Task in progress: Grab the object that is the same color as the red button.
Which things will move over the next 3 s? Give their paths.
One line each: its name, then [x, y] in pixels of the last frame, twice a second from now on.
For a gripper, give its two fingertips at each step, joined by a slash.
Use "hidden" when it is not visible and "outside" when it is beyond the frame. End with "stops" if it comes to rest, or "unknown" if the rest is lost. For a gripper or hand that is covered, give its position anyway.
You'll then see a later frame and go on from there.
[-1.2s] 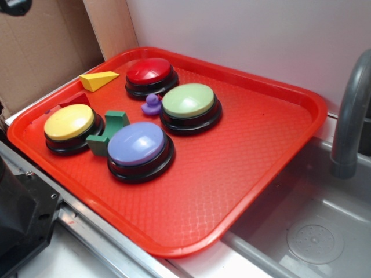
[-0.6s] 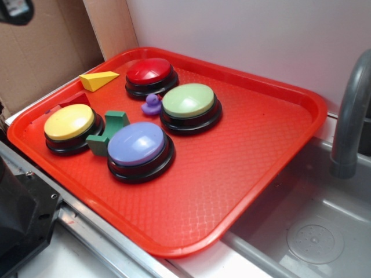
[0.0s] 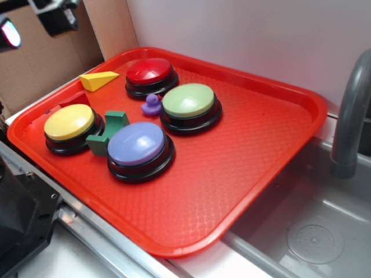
red block: [75, 103] [76, 103] [77, 101] [78, 99] [79, 97] [77, 74] [76, 60]
robot's right gripper: [24, 50]/[68, 35] [46, 77]/[84, 56] [56, 94]/[87, 72] [68, 116]/[97, 95] [74, 111]/[97, 94] [69, 92]/[95, 79] [80, 56]/[109, 48]

